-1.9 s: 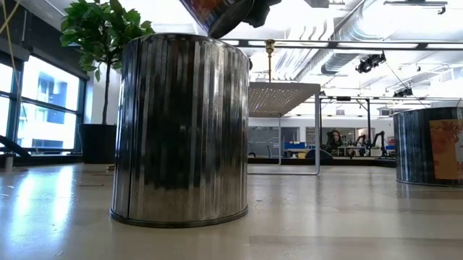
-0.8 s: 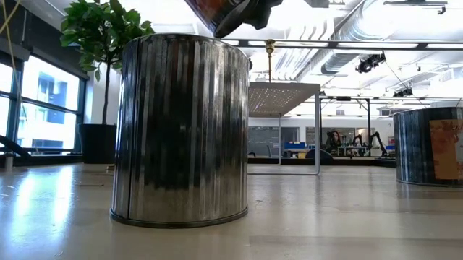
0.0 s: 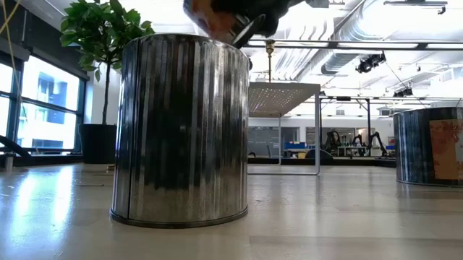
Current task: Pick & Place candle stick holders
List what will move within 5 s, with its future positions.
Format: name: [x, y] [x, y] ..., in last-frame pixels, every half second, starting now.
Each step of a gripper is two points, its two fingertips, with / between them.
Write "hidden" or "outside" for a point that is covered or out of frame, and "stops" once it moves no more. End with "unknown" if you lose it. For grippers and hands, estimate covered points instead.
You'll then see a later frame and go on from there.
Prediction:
ribbed metal can with orange label: [225, 15] [279, 0] [288, 15] [297, 29] [291, 47] [282, 59] [282, 59] [283, 58] [281, 59] [270, 59] [263, 59]
robot's right gripper: [215, 4]/[220, 26] outside outside/[312, 10] [297, 14]/[301, 37] [278, 45]/[281, 65] [273, 55]/[278, 74] [274, 56]/[277, 76] [275, 56]/[276, 76] [274, 57]/[277, 75] [256, 54]/[259, 72] [256, 60]/[260, 77]

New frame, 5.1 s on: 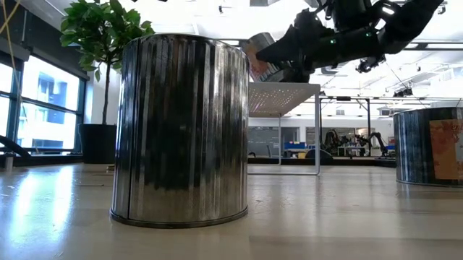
robot's left gripper: outside outside outside outside outside outside outside outside outside [184, 2]/[184, 1] [185, 2]/[184, 0]
robot's right gripper: [256, 60]/[260, 77] [257, 66]/[262, 84] [259, 56]/[264, 75] [280, 43]/[283, 63] [310, 8]/[302, 37] outside outside outside outside outside outside

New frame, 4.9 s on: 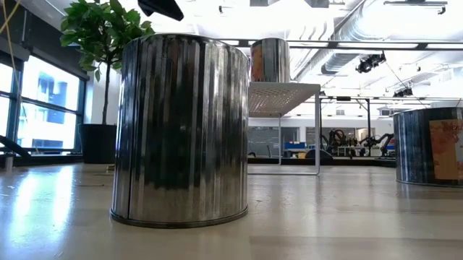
robot's left gripper: [185, 2]/[184, 1] [184, 2]/[184, 1] [182, 10]/[182, 9] [182, 14]/[181, 13] [186, 10]/[185, 9] stops

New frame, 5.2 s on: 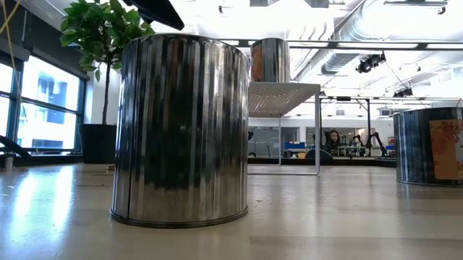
gold candlestick holder: hidden hidden hidden hidden [438, 46] [379, 43] [305, 39] [299, 38] [278, 35] [235, 26] [213, 17]
robot's left gripper: [185, 11]/[184, 10] [184, 12]/[183, 11] [184, 12]/[184, 11] [185, 11]/[185, 10] [188, 10]/[188, 9] outside outside outside outside outside outside

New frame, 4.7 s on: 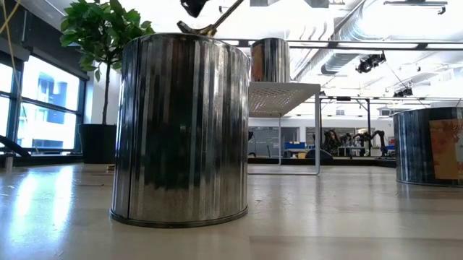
gold candlestick holder: [219, 21] [210, 14] [206, 11] [204, 10] [204, 20] [202, 30] hidden hidden [203, 7] [228, 42] [224, 52]
robot's left gripper: outside outside outside outside outside outside outside outside outside [237, 19]/[237, 19] [240, 21]/[240, 21]

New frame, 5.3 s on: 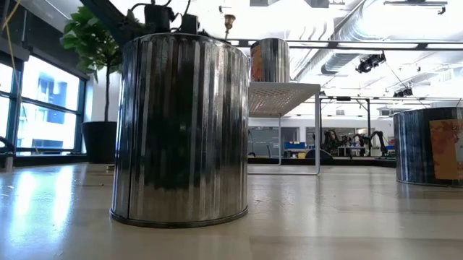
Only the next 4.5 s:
gold candlestick holder: [221, 58] [221, 57] [227, 51] [234, 46] [240, 38] [242, 29] hidden hidden hidden hidden
robot's left gripper: [233, 35]/[233, 34] [229, 34]/[229, 33] [239, 27]/[239, 26] [243, 22]/[243, 22] [250, 19]/[250, 19] [253, 8]/[253, 7] [248, 17]/[248, 17] [243, 31]/[244, 31] [243, 47]/[244, 47] [241, 48]/[242, 48]

